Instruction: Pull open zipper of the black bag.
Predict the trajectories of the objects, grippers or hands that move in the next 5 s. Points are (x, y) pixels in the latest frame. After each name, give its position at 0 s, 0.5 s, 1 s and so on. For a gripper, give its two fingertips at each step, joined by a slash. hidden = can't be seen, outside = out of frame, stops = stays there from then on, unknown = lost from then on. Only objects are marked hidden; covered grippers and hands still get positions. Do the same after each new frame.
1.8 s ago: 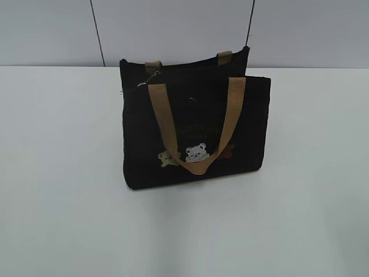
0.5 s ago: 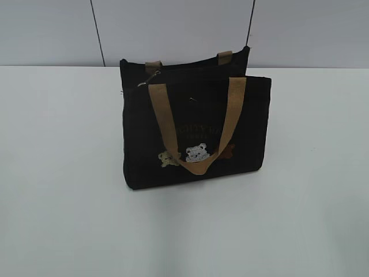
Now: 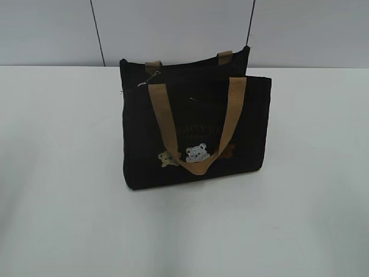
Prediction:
robot's left gripper: outside outside/(5, 27) outside (71, 15)/(77, 27) (112, 53)/(114, 66) (125, 57)/(126, 67) (126, 61)/(126, 63) (126, 55)/(126, 57) (125, 49)/(126, 50) stops
robot's right gripper: outside outside (365, 22)/outside outside outside (142, 9)/outside (105, 18)/(109, 0) (118, 60)/(117, 44) (130, 71)/(128, 55) (141, 87)/(138, 72) (142, 71)/(142, 69)

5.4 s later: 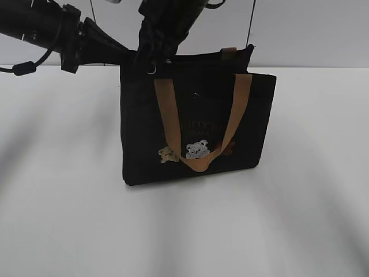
robot's left gripper: (125, 53)/(126, 55) (127, 61)/(127, 63) (128, 62)/(128, 64) (128, 65)/(128, 66) (128, 55)/(129, 57) (87, 14)/(104, 21) outside outside outside stops
robot's right gripper: (142, 67)/(142, 65) (147, 52)/(147, 52) (182, 40)/(182, 40) (228, 30)/(228, 30) (238, 25)/(238, 25) (242, 3)/outside outside outside outside outside outside

